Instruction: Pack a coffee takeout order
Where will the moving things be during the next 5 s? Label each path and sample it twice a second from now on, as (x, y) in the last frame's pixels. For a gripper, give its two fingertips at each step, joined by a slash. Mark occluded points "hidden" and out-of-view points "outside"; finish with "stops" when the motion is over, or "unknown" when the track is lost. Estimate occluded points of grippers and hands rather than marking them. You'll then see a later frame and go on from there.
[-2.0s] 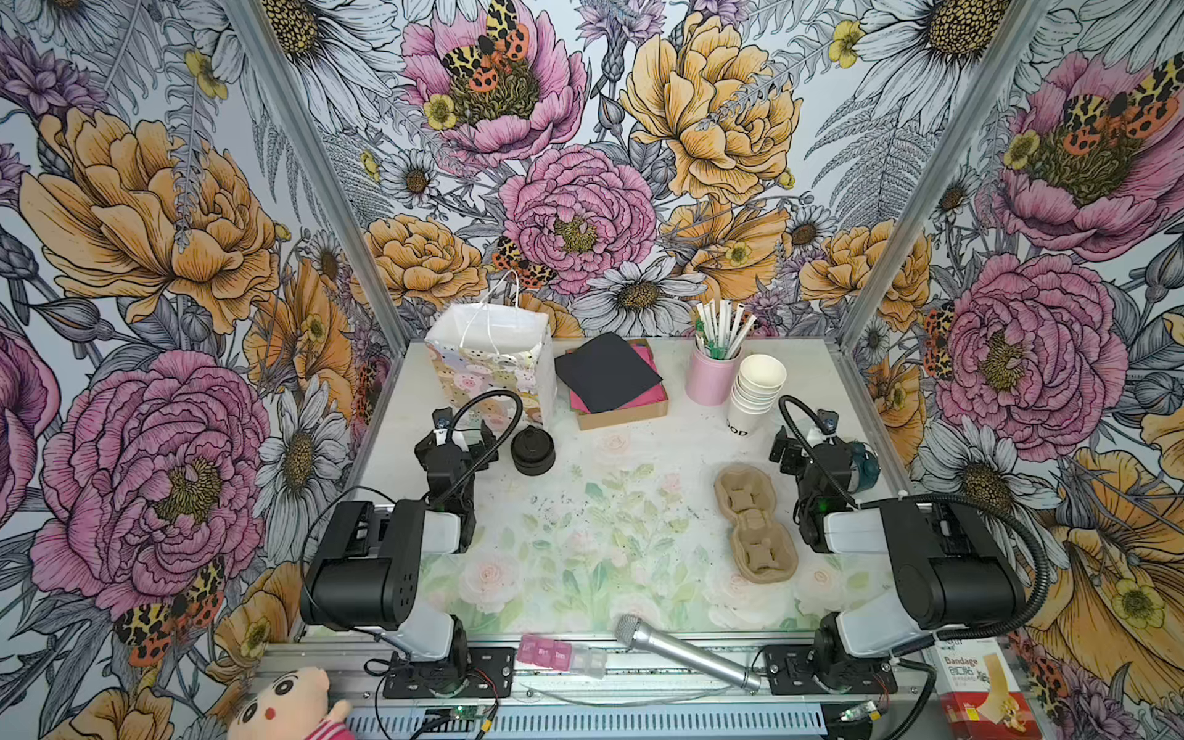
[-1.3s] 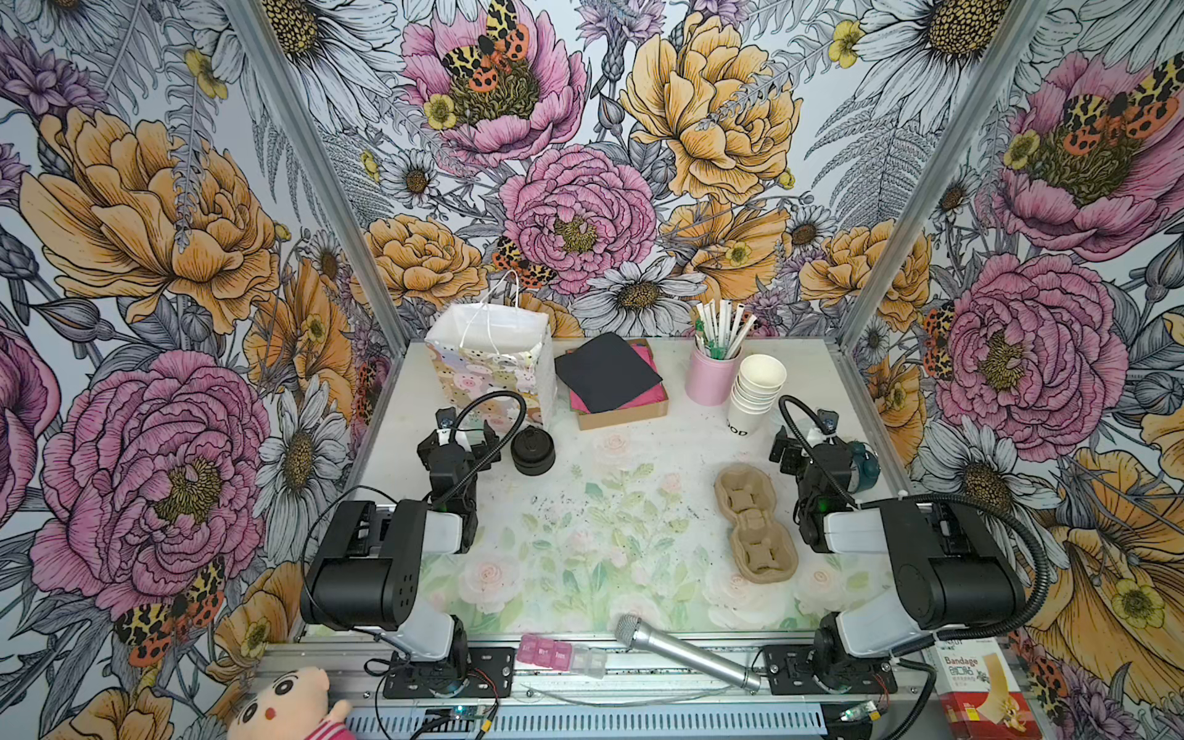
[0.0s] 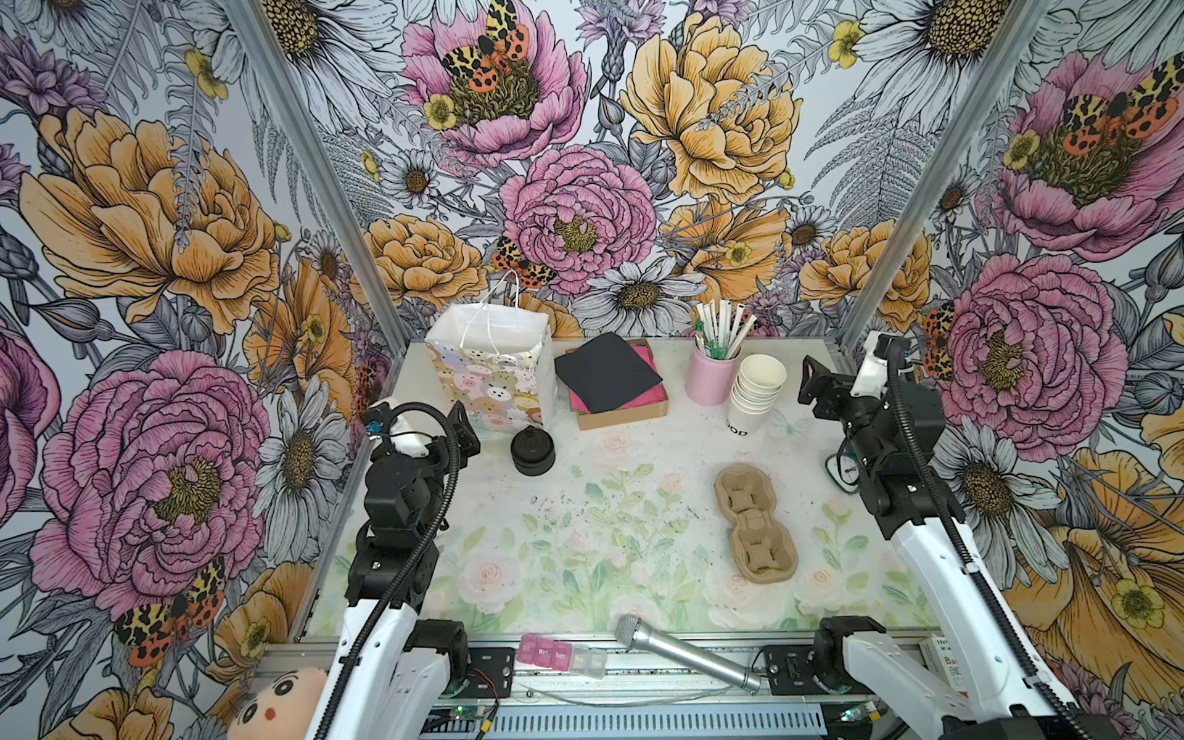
white paper cup: (757, 383) (757, 383) (757, 383) (757, 381) (757, 379) (757, 370) (758, 354) (751, 341) (677, 407) (632, 470) (621, 484)
left gripper: (400, 413)/(459, 403) (536, 424)/(570, 429) (568, 433)/(599, 438) (576, 434)/(608, 438) (579, 432)/(610, 436) (578, 430)/(609, 434) (574, 428)/(606, 432) (566, 426)/(599, 428) (536, 421)/(569, 424) (513, 424)/(546, 427) (511, 426)/(544, 428)
right gripper: (807, 357)/(838, 372) (781, 351)/(786, 366) (782, 363)/(788, 374) (777, 370)/(783, 378) (775, 372)/(781, 376) (776, 366)/(782, 368) (779, 349)/(785, 351) (776, 334)/(783, 338) (698, 392)/(706, 396) (649, 453)/(657, 457) (637, 468)/(645, 471)

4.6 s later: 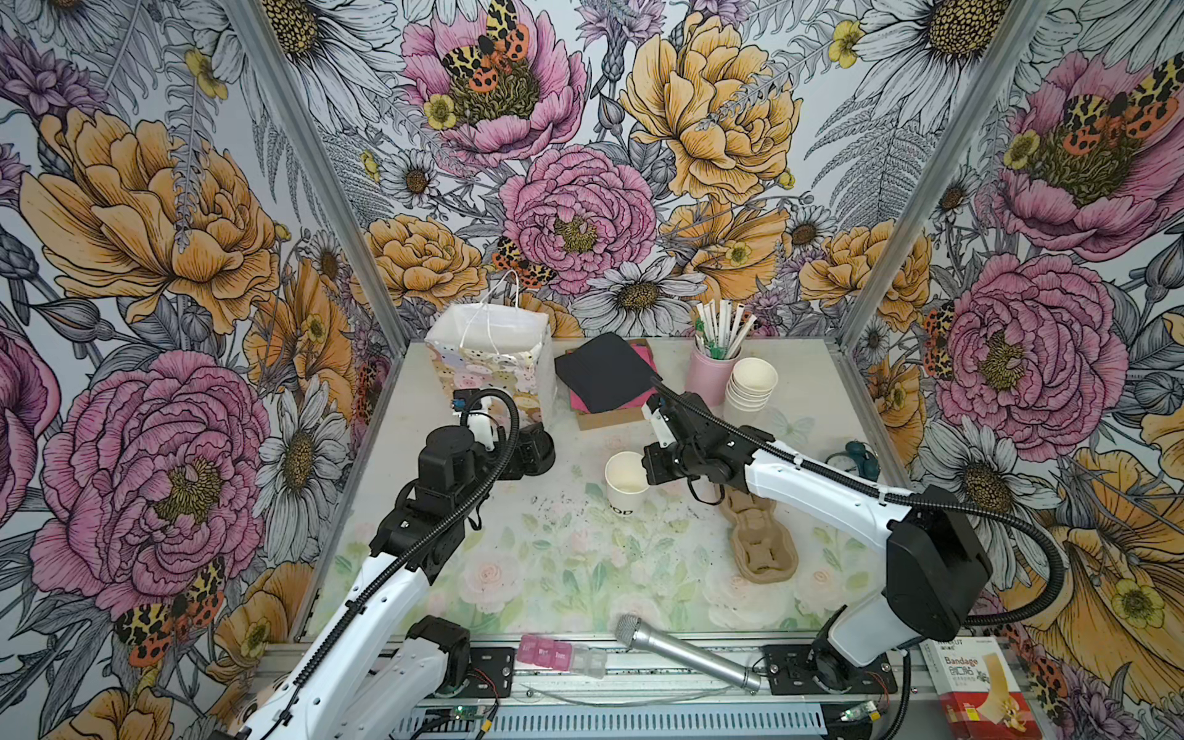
black cup lid: (531, 444) (531, 444) (531, 444) (531, 444) (531, 444) (531, 444) (536, 444) (549, 442) (577, 438) stops
stack of black lids: (533, 453) (533, 453) (533, 453) (533, 453) (533, 453) (533, 453) (536, 453) (551, 450) (577, 444) stops
left gripper: (509, 425)/(542, 427) (512, 426)/(545, 428) (515, 427)/(547, 429) (511, 426)/(534, 438) (507, 425)/(521, 449) (515, 424)/(525, 458) (531, 424)/(536, 459) (551, 425)/(557, 459) (577, 424)/(579, 457) (556, 420)/(563, 451) (538, 423)/(549, 450)
right gripper: (642, 464)/(649, 468) (635, 469)/(643, 472) (629, 473)/(638, 476) (595, 449)/(610, 466) (562, 425)/(582, 457) (561, 434)/(581, 465) (568, 448)/(588, 477) (574, 450)/(594, 479) (603, 433)/(620, 464) (600, 427)/(616, 457) (582, 427)/(598, 454)

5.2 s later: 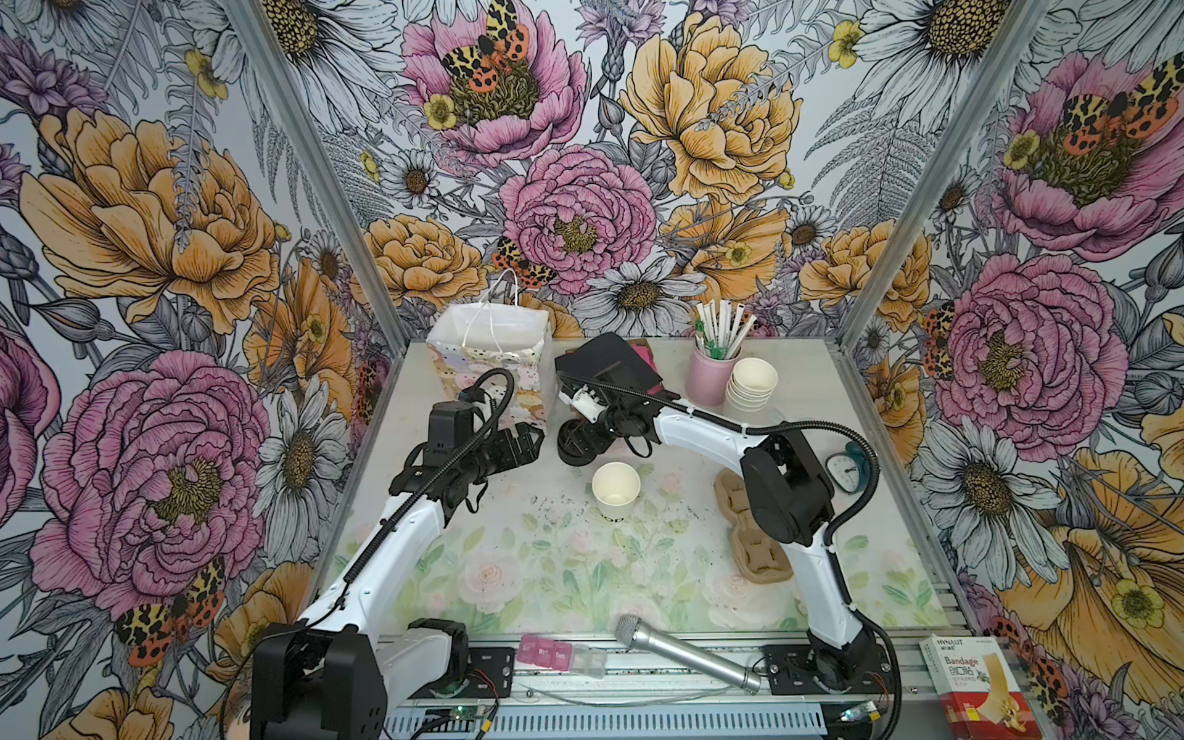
black cup lid: (577, 438) (577, 438) (577, 437) (581, 424) (595, 410) (611, 441) (617, 472) (613, 481) stops
left gripper: (531, 424)/(544, 450) (531, 424)/(544, 450) (531, 424)/(544, 450) (531, 426)/(544, 452) (532, 427)/(545, 453) (549, 438)/(560, 465) (561, 445)/(570, 473) stops
right gripper: (575, 427)/(590, 453) (577, 429)/(590, 452) (583, 434)/(592, 445) (588, 424)/(596, 433) (601, 414)/(608, 423) (617, 447)/(624, 457) (622, 479)/(630, 488) (619, 487)/(626, 496) stops

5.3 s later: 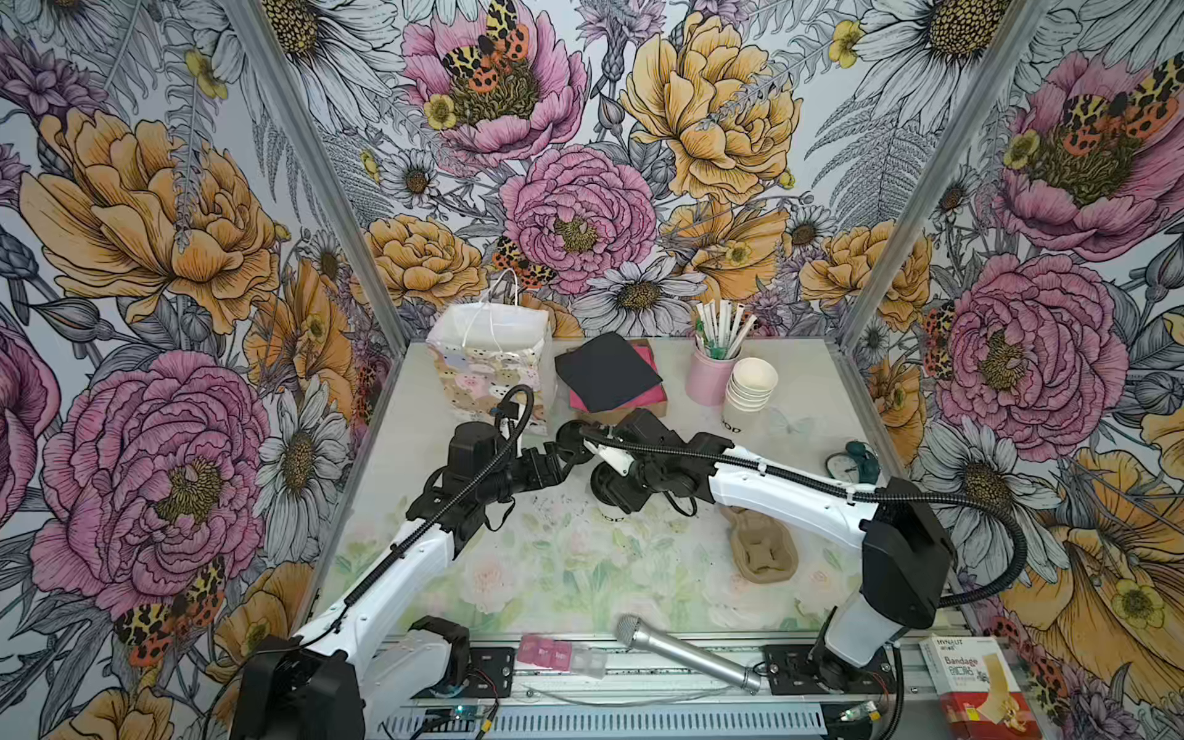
left gripper: (562, 446)/(572, 474) (562, 446)/(572, 474) (562, 446)/(572, 474) (562, 446)/(572, 474) (572, 449)/(578, 477) (596, 456)/(594, 485) (605, 460)/(604, 490) (612, 464)/(610, 496) stops
right gripper: (616, 490)/(625, 501) (616, 490)/(625, 501) (612, 489)/(624, 502) (604, 486)/(620, 505) (607, 472)/(626, 495) (628, 451)/(641, 476) stops

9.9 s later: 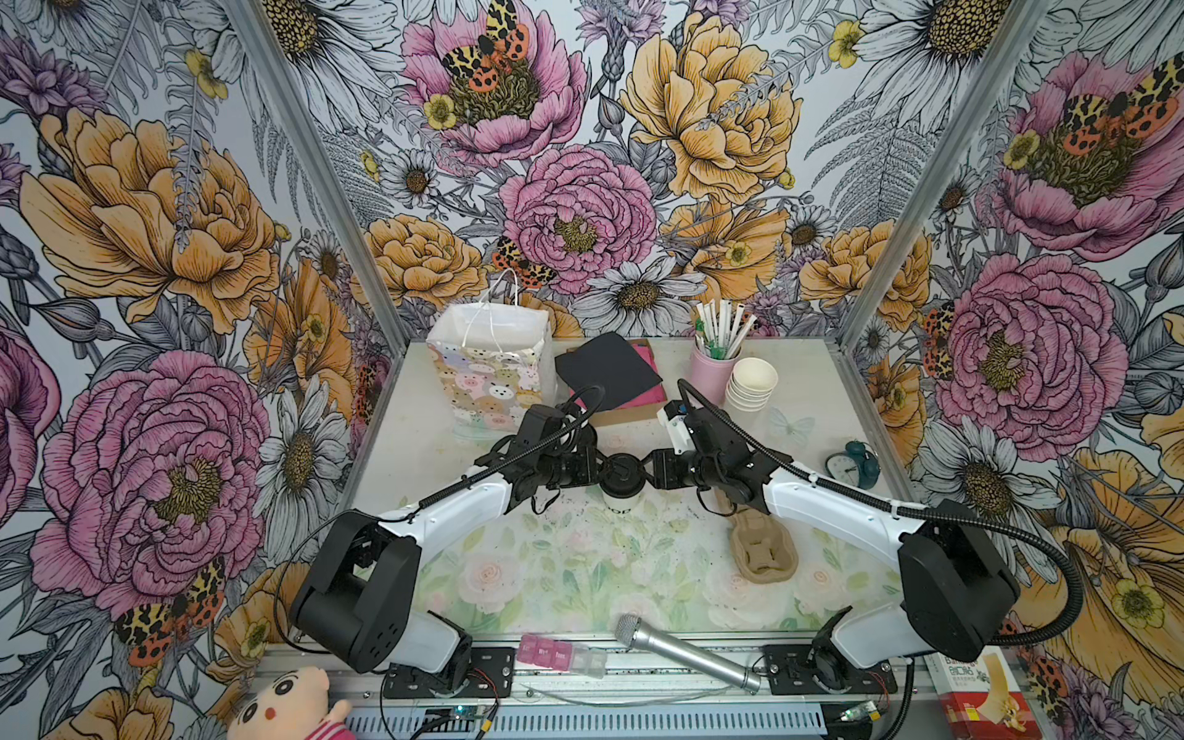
left gripper: (623, 464)/(622, 494) (623, 464)/(622, 494) (623, 464)/(622, 494) (622, 463)/(620, 493) (614, 457)/(612, 488) (601, 441)/(598, 469) (582, 437)/(582, 467) (580, 440)/(580, 469) (588, 447)/(586, 476) (607, 458)/(605, 489) (612, 461)/(610, 492)
right gripper: (640, 461)/(648, 487) (640, 461)/(648, 487) (640, 462)/(648, 488) (639, 460)/(647, 486) (636, 457)/(646, 485) (632, 455)/(645, 480) (634, 456)/(647, 482) (624, 460)/(637, 486) stops

